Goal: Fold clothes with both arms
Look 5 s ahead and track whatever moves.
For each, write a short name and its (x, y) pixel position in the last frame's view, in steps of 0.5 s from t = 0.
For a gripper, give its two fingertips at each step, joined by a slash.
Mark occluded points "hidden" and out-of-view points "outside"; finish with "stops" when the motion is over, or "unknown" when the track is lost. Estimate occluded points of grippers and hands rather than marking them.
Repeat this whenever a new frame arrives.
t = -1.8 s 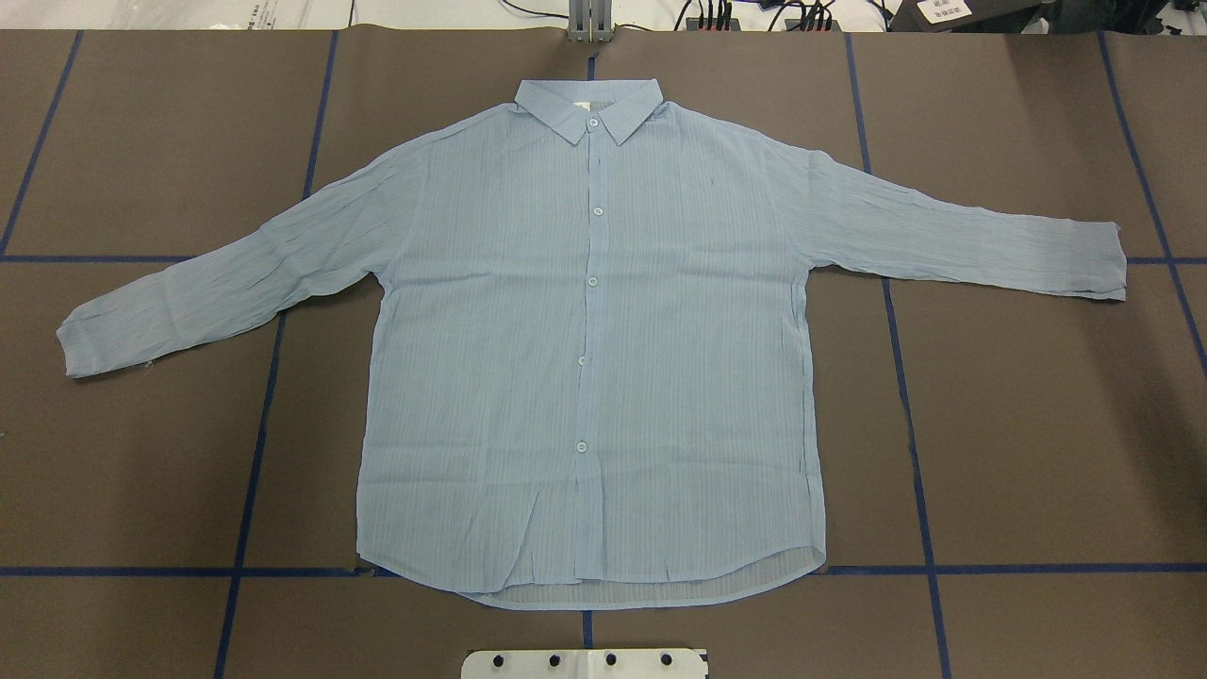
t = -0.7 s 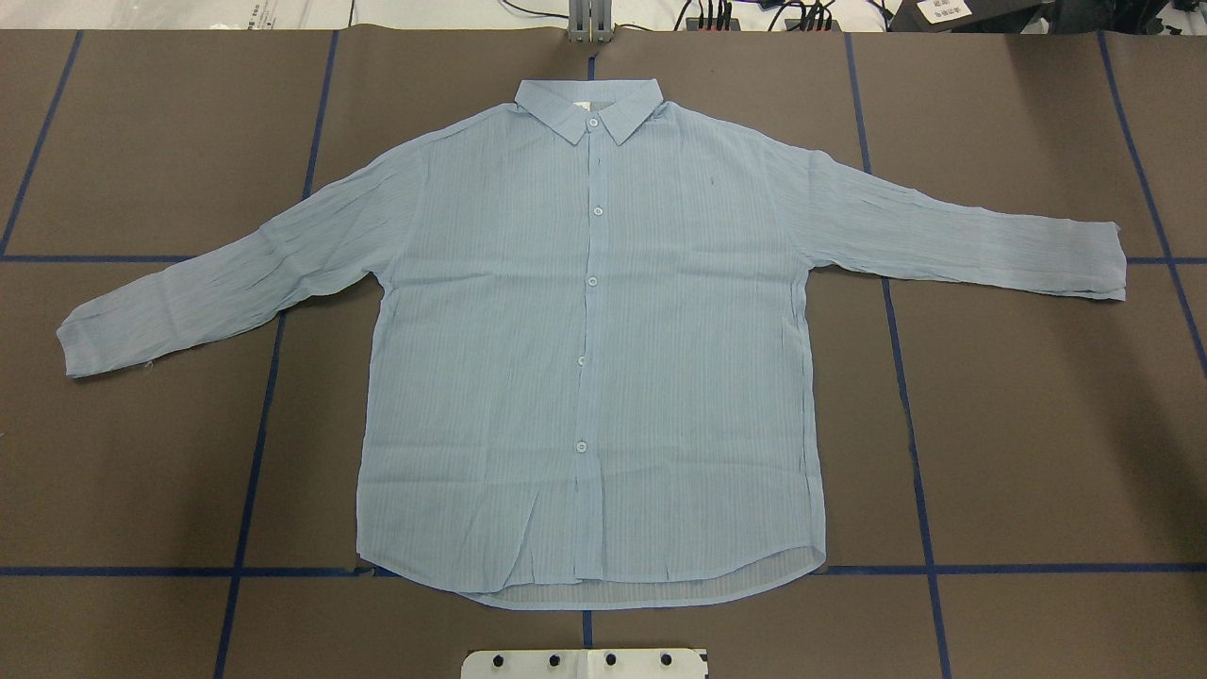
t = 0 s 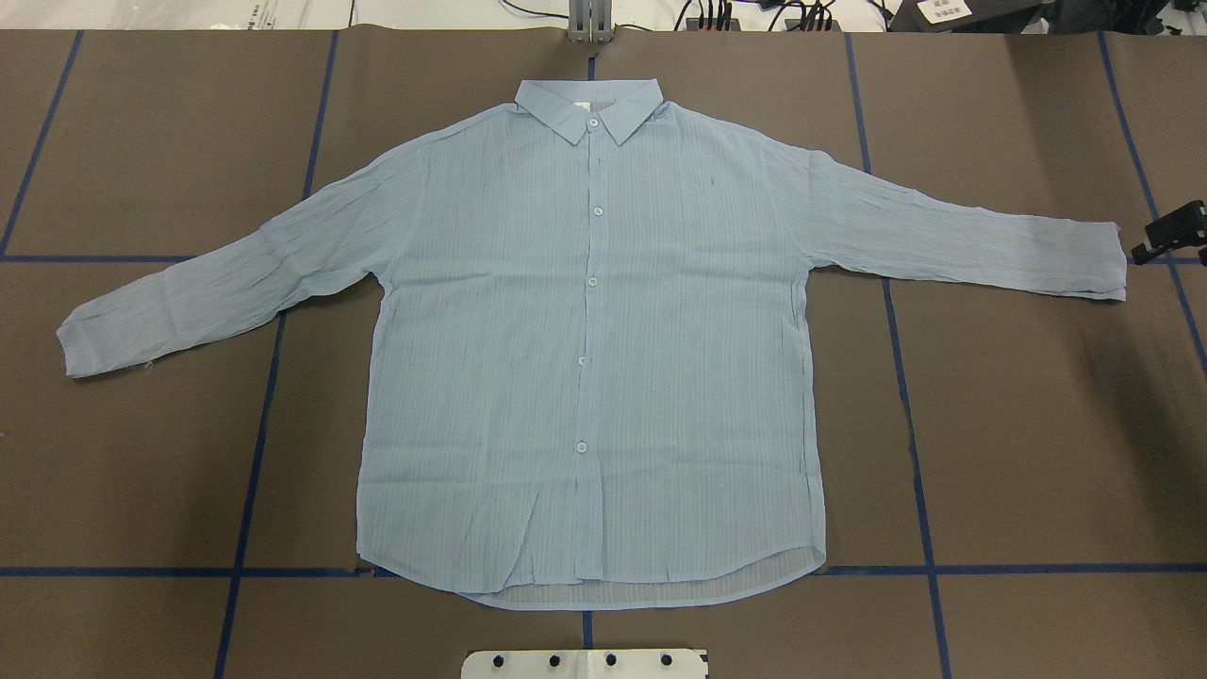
light blue button-up shirt: (590, 338) (590, 338) (590, 338) (590, 338) (590, 338) (590, 338) (590, 338) (589, 338) (585, 338) (570, 340) (554, 343)
robot's right gripper: (1139, 259)/(1201, 259) (1093, 244)/(1155, 249) (1084, 234)/(1148, 239) (1080, 222)/(1145, 230) (1081, 214)/(1144, 223) (1076, 225)/(1134, 232) (1083, 234)/(1124, 239) (1097, 236)/(1099, 236) (1049, 207)/(1049, 207) (876, 188)/(876, 188) (665, 151)/(665, 151)

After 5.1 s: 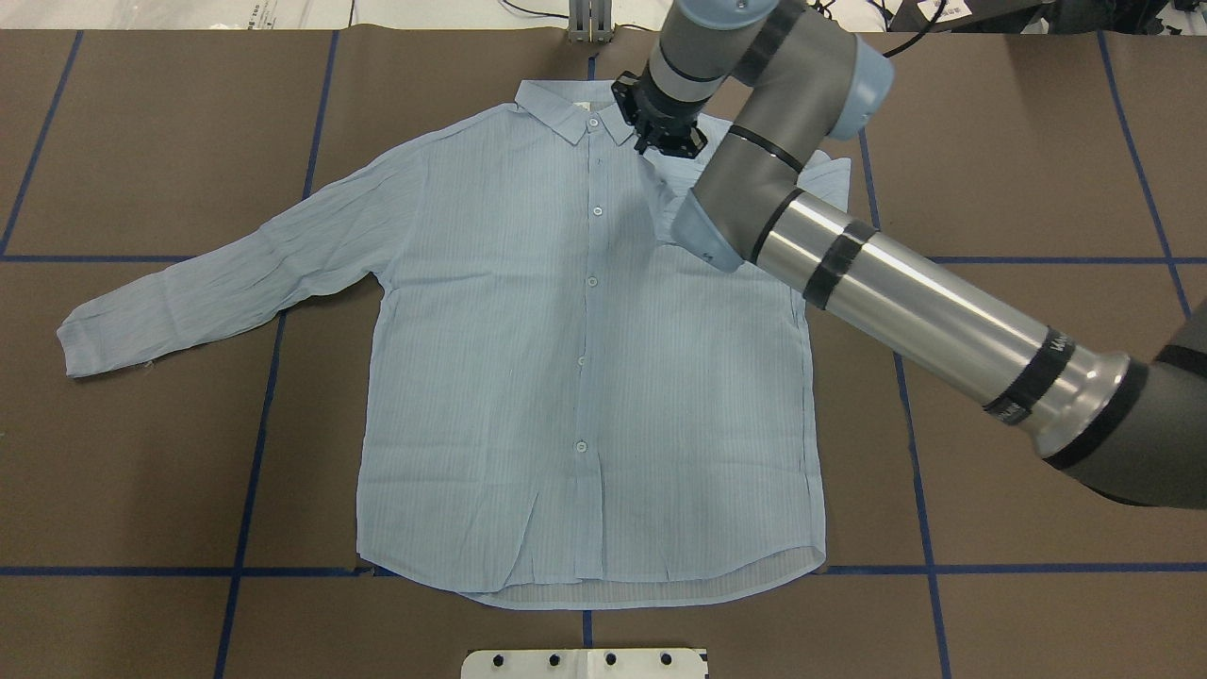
robot's left gripper: outside outside outside outside outside outside outside/(48, 294) (28, 312)/(79, 314) (37, 322)/(82, 324) (46, 325)/(80, 327) (51, 325)/(79, 327)
robot's right gripper: (645, 149)/(645, 149) (541, 168)/(541, 169) (506, 186)/(511, 191) (444, 159)/(483, 199) (482, 133)/(543, 193) (571, 131)/(637, 179) (586, 140)/(653, 185) (596, 147)/(663, 190) (606, 155)/(672, 196) (612, 159)/(677, 200) (615, 160)/(680, 201)

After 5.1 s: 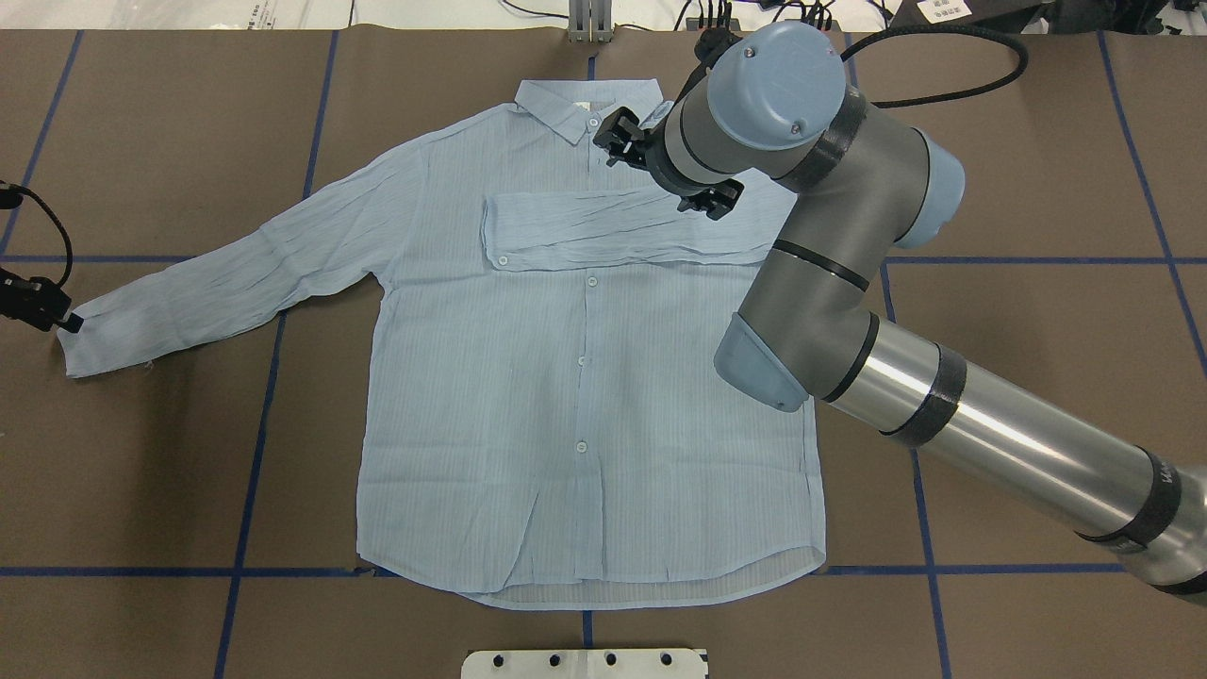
light blue button-up shirt: (543, 345) (543, 345) (543, 345) (544, 345) (551, 346) (569, 347) (585, 349) (591, 352) stops
robot's left gripper: (52, 325)/(79, 327) (56, 326)/(76, 327) (65, 327)/(69, 327) (72, 324)/(72, 324) (103, 301)/(103, 301) (255, 238)/(255, 237) (459, 197)/(459, 196) (624, 171)/(624, 170) (715, 163)/(717, 161) (692, 189)/(753, 148) (565, 219)/(630, 187)
robot's right gripper: (615, 160)/(680, 201) (618, 163)/(682, 204) (622, 167)/(686, 207) (623, 169)/(687, 209) (639, 171)/(703, 211) (708, 182)/(773, 217) (800, 172)/(868, 199) (851, 180)/(919, 205) (860, 192)/(928, 216) (850, 195)/(918, 219) (764, 268)/(830, 305)

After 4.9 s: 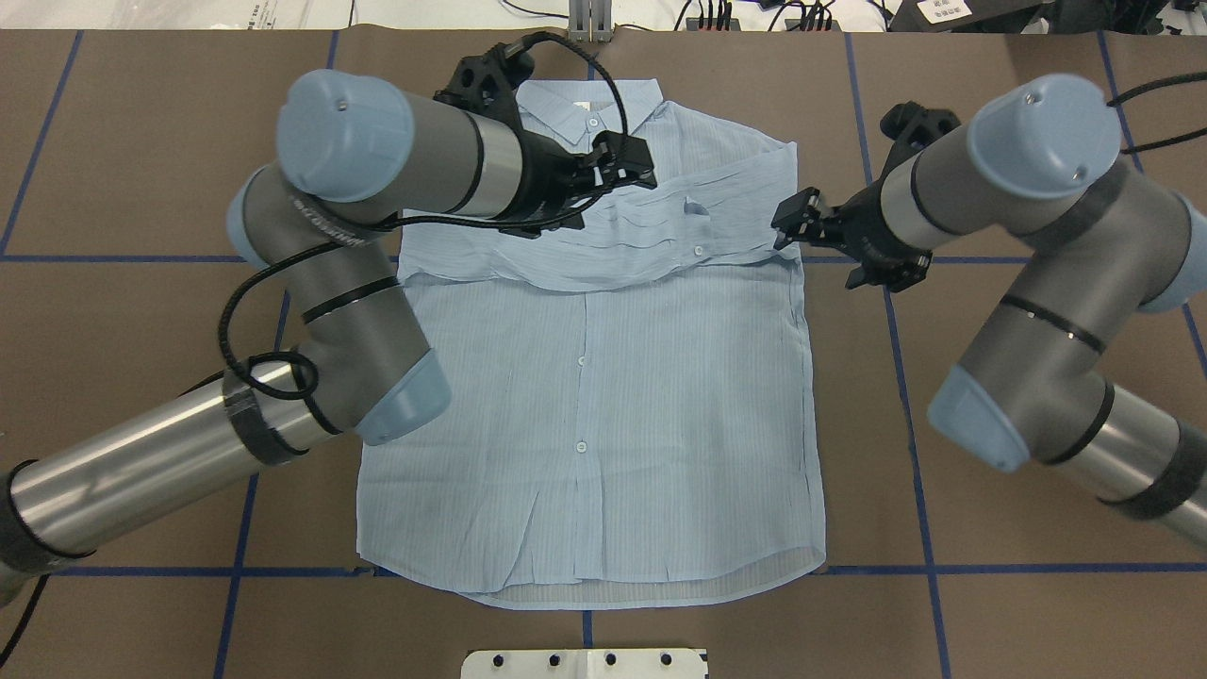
robot's left gripper: (585, 217)/(651, 181) (458, 246)/(525, 236) (423, 253)/(490, 250) (422, 257)/(488, 254) (422, 258)/(488, 254) (422, 256)/(488, 252) (422, 256)/(488, 252) (422, 256)/(488, 252) (402, 274)/(468, 264) (354, 389)/(421, 376) (351, 491)/(421, 473)
robot's right gripper: (780, 247)/(846, 281) (746, 383)/(807, 425) (764, 468)/(821, 503) (784, 494)/(837, 525) (785, 505)/(834, 533) (788, 516)/(833, 541) (804, 532)/(815, 538) (807, 541)/(815, 545) (807, 542)/(807, 542) stops

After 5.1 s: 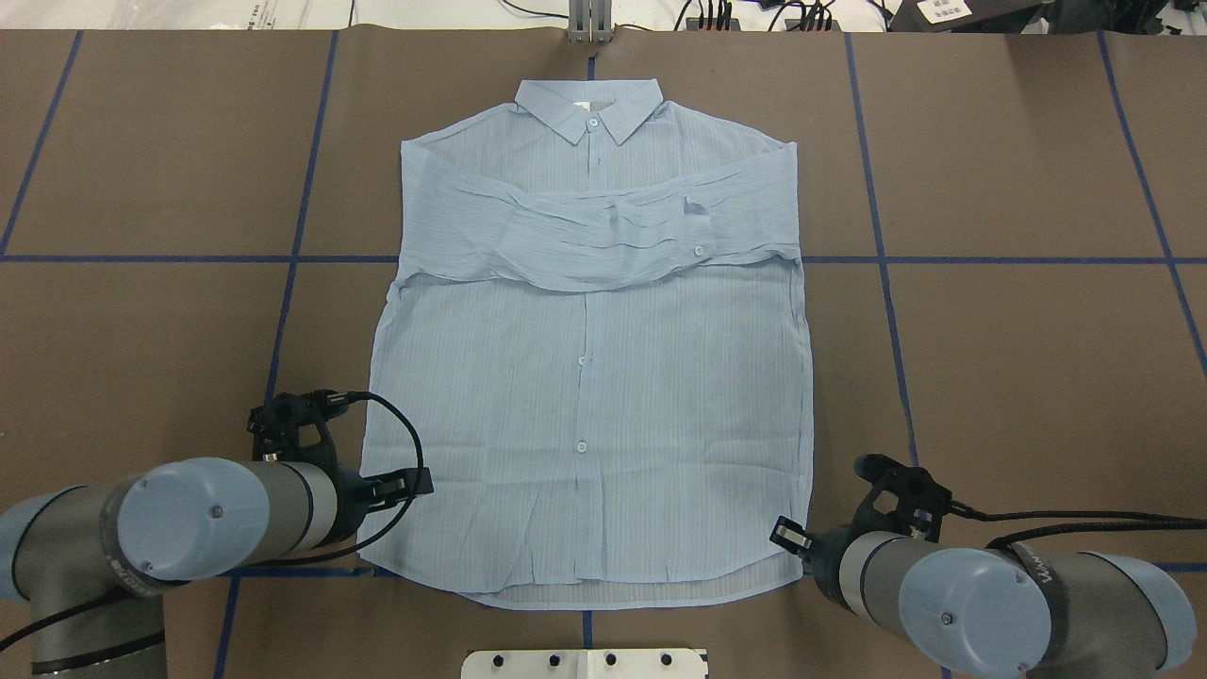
light blue button-up shirt: (594, 355) (592, 355) (592, 355) (592, 354) (594, 351) (599, 324) (600, 291) (597, 246) (596, 230) stops
robot's left gripper: (351, 501)/(421, 482) (357, 542)/(417, 526) (371, 550)/(404, 539) (385, 544)/(385, 544) (390, 542)/(390, 542) (394, 489)/(394, 488) (401, 322)/(401, 322) (382, 199)/(383, 199) (398, 173)/(399, 173) (422, 147)/(422, 147) (397, 119)/(397, 119)
robot's right gripper: (798, 544)/(798, 544) (790, 545)/(790, 545) (788, 545)/(788, 545) (784, 545)/(784, 545) (782, 531)/(782, 532) (805, 445)/(805, 445) (828, 349)/(828, 349) (827, 262)/(827, 262) (815, 196)/(815, 196) (802, 176)/(803, 176) (815, 162)/(815, 162)

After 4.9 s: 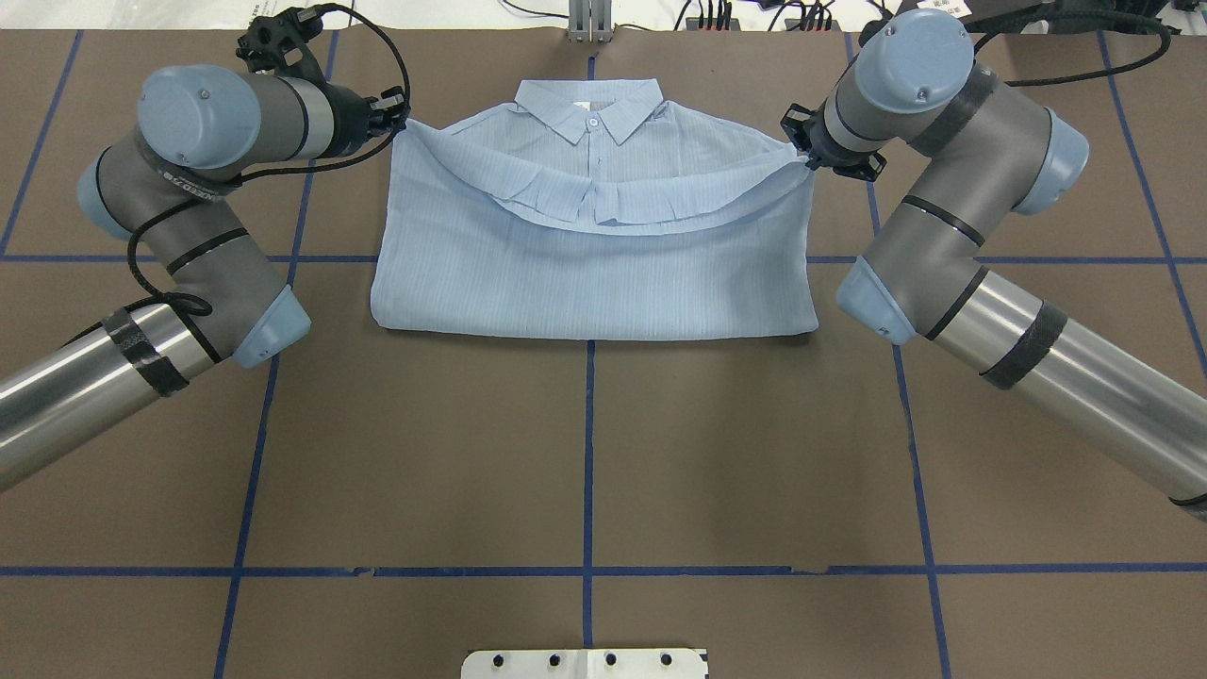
robot's left gripper: (401, 123)/(401, 122) (400, 112)/(400, 112) (402, 119)/(402, 119) (398, 123)/(398, 123) (394, 128)/(394, 128) (385, 132)/(396, 129) (353, 139)/(397, 130) stops
robot's right gripper: (813, 163)/(813, 163) (806, 157)/(806, 157) (806, 160)/(806, 161) (800, 156)/(800, 156) (801, 156)/(802, 156) (794, 145)/(813, 157) (783, 156)/(835, 191) (752, 228)/(802, 269) (773, 265)/(824, 307) (781, 283)/(831, 325) (779, 290)/(824, 327)

